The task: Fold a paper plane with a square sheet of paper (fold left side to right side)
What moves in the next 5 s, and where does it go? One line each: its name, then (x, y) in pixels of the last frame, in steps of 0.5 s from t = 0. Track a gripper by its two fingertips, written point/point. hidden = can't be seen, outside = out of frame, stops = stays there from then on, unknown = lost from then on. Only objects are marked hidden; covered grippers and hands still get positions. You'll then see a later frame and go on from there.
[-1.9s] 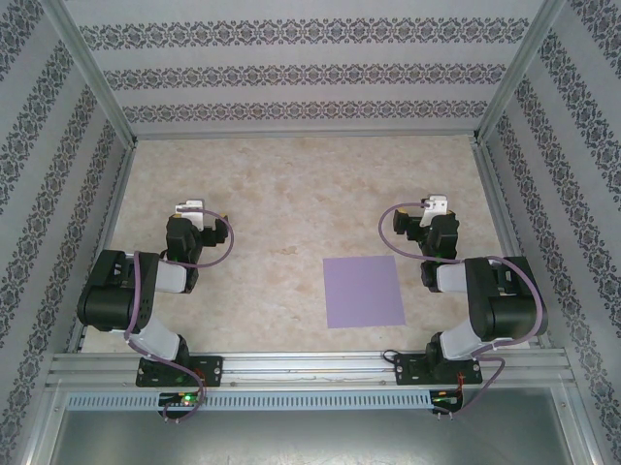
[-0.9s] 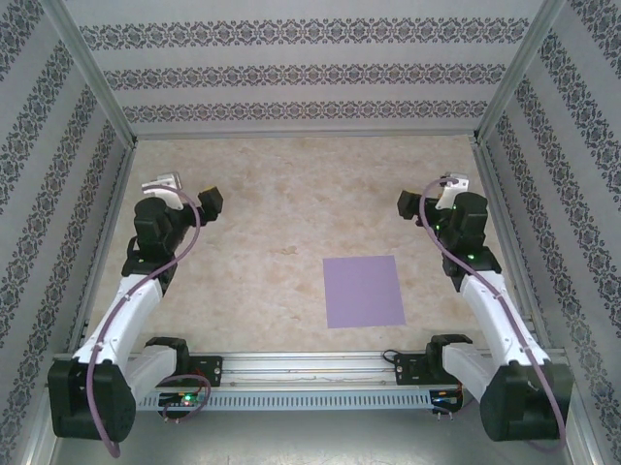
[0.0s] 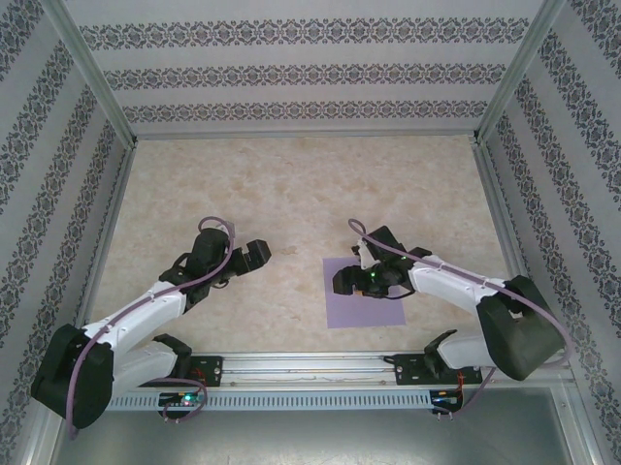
purple paper sheet: (363, 292) (343, 279) (327, 270) (324, 268) (324, 268) (324, 268) (325, 266) (327, 261) (336, 247) (344, 233) (352, 221)
robot's left gripper: (240, 260)/(266, 250) (233, 255)/(261, 244) (232, 256)/(259, 246) (273, 263)/(286, 259) (295, 273)/(301, 272) (296, 275)/(301, 274) (299, 273)/(304, 272) (299, 273)/(305, 271) (295, 268)/(306, 265) (258, 249)/(276, 243) (256, 230)/(271, 230)
robot's right gripper: (336, 289)/(356, 292) (318, 277)/(338, 281) (294, 259)/(315, 263) (333, 240)/(363, 242) (334, 247)/(365, 245) (329, 250)/(359, 247) (324, 257)/(351, 254) (326, 263)/(344, 261) (324, 266)/(333, 265) (327, 253)/(332, 254) (344, 222)/(346, 223)

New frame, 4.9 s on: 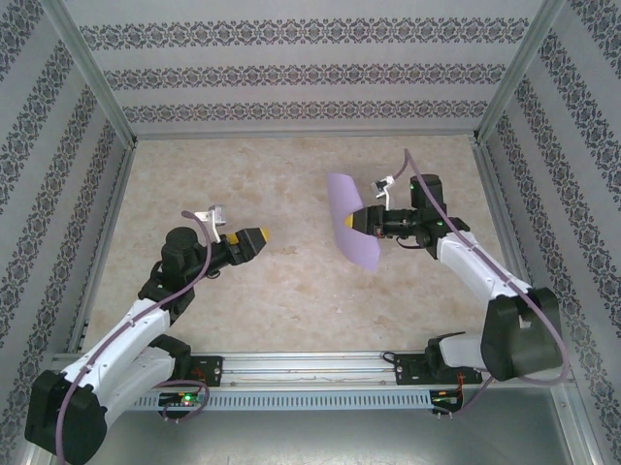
purple paper sheet: (351, 222) (328, 226) (318, 221) (318, 225) (308, 257) (306, 265) (307, 265) (310, 265) (314, 266) stops
robot's left gripper: (251, 235)/(267, 232) (275, 209)/(283, 217) (296, 221)/(296, 221) (293, 222)/(293, 223) (286, 263)/(286, 263) (285, 263)/(285, 263) (286, 263)/(288, 263) (288, 256)/(299, 254) (303, 261)/(315, 259) (307, 262)/(320, 260) (308, 262)/(321, 260)
robot's right gripper: (344, 223)/(347, 224) (333, 230)/(333, 229) (326, 224)/(326, 223) (346, 216)/(357, 215) (355, 240)/(363, 242) (341, 261)/(341, 261) (338, 268)/(338, 268) stops

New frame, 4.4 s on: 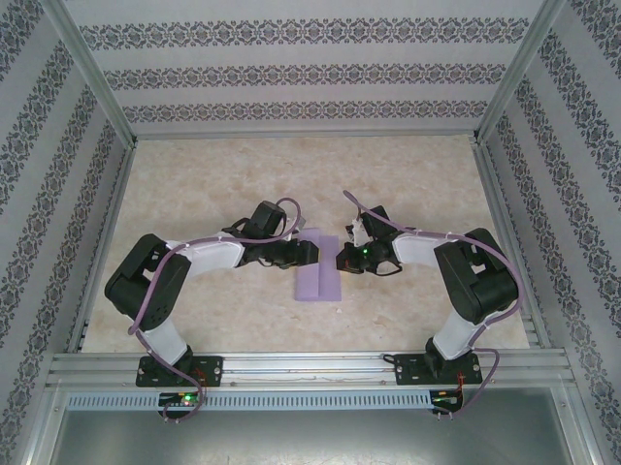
robot's left gripper: (307, 262)/(319, 260) (308, 262)/(320, 259) (309, 261)/(321, 259) (310, 260)/(319, 259) (312, 261)/(316, 260) (311, 261)/(317, 260) (296, 251)/(310, 250) (302, 259)/(317, 258) (304, 265)/(317, 264) stops
robot's right gripper: (337, 268)/(337, 268) (337, 268)/(337, 268) (338, 269)/(338, 269) (336, 255)/(343, 257) (324, 251)/(331, 255) (321, 256)/(321, 256) (328, 261)/(328, 261) (334, 263)/(334, 263) (336, 263)/(337, 264) (349, 255)/(361, 258) (364, 257)/(376, 261)

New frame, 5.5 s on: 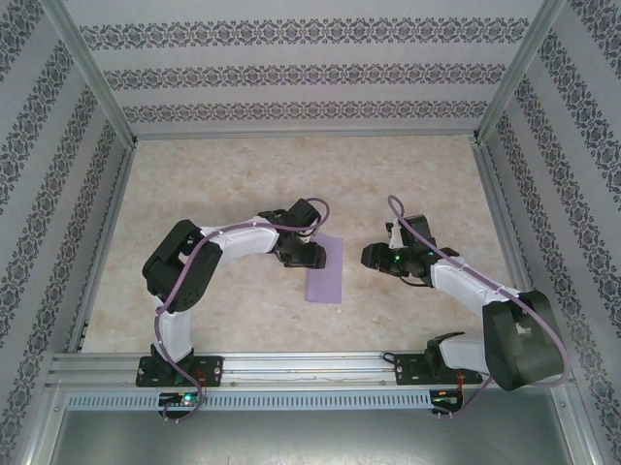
robot's left gripper: (304, 266)/(320, 267) (304, 266)/(321, 267) (304, 266)/(321, 267) (304, 266)/(321, 267) (304, 266)/(321, 267) (304, 266)/(321, 267) (300, 264)/(319, 266) (311, 250)/(322, 251) (321, 265)/(328, 265) (312, 269)/(317, 269) (300, 267)/(305, 267)
robot's right gripper: (363, 258)/(376, 262) (362, 260)/(375, 264) (361, 261)/(374, 265) (355, 265)/(366, 269) (344, 269)/(344, 269) (336, 273)/(336, 273) stops

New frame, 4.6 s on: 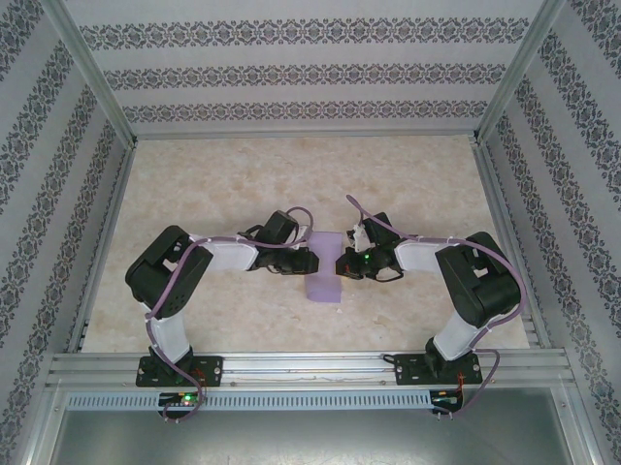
robot's left gripper: (312, 269)/(317, 268) (297, 266)/(301, 265) (317, 263)/(321, 263) (318, 271)/(321, 271) (318, 271)/(321, 271) (318, 271)/(321, 271) (318, 271)/(321, 271) (314, 286)/(317, 286) (316, 286)/(319, 286) (318, 288)/(321, 288) (314, 301)/(317, 301)
robot's right gripper: (336, 274)/(336, 274) (336, 274)/(336, 274) (336, 274)/(336, 274) (335, 274)/(335, 274) (334, 265)/(334, 265) (325, 260)/(325, 260) stops

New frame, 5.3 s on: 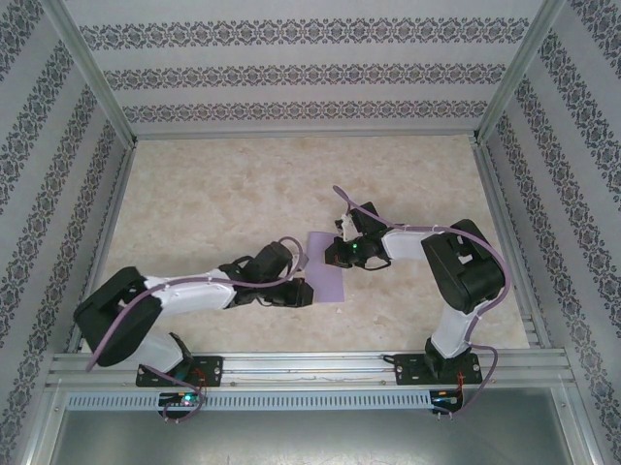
robot's left gripper: (310, 299)/(313, 299) (315, 270)/(317, 270) (319, 273)/(321, 273) (321, 274)/(322, 274) (323, 276)/(324, 275) (325, 273)/(327, 273) (323, 265)/(325, 265) (321, 264)/(323, 263) (310, 251)/(311, 251) (301, 242)/(303, 242) (319, 250)/(320, 250)
robot's right gripper: (326, 262)/(326, 262) (327, 262)/(327, 262) (327, 262)/(327, 262) (330, 246)/(330, 246) (335, 285)/(335, 285) (338, 290)/(338, 290) stops

